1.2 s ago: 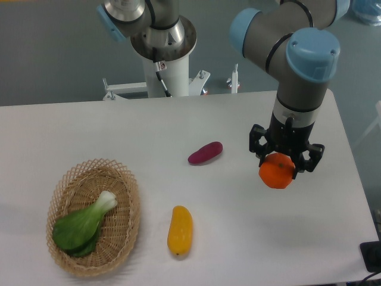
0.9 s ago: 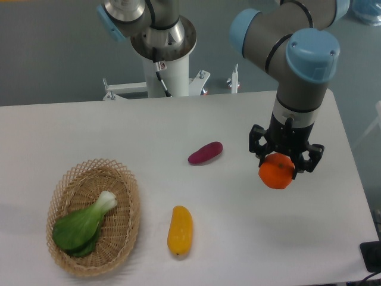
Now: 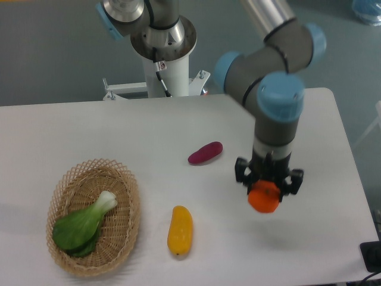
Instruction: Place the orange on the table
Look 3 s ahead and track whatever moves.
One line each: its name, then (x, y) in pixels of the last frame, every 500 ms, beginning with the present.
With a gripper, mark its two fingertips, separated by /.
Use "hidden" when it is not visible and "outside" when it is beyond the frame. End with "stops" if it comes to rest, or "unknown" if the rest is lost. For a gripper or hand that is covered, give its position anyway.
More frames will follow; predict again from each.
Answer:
orange: (264, 197) (244, 208) (229, 208) stops
gripper: (278, 196)/(252, 191) (254, 217)/(230, 214) (239, 206)/(217, 202) (242, 206)/(214, 201) (264, 211)/(228, 206) (295, 191)/(255, 185) (314, 160)/(274, 146)

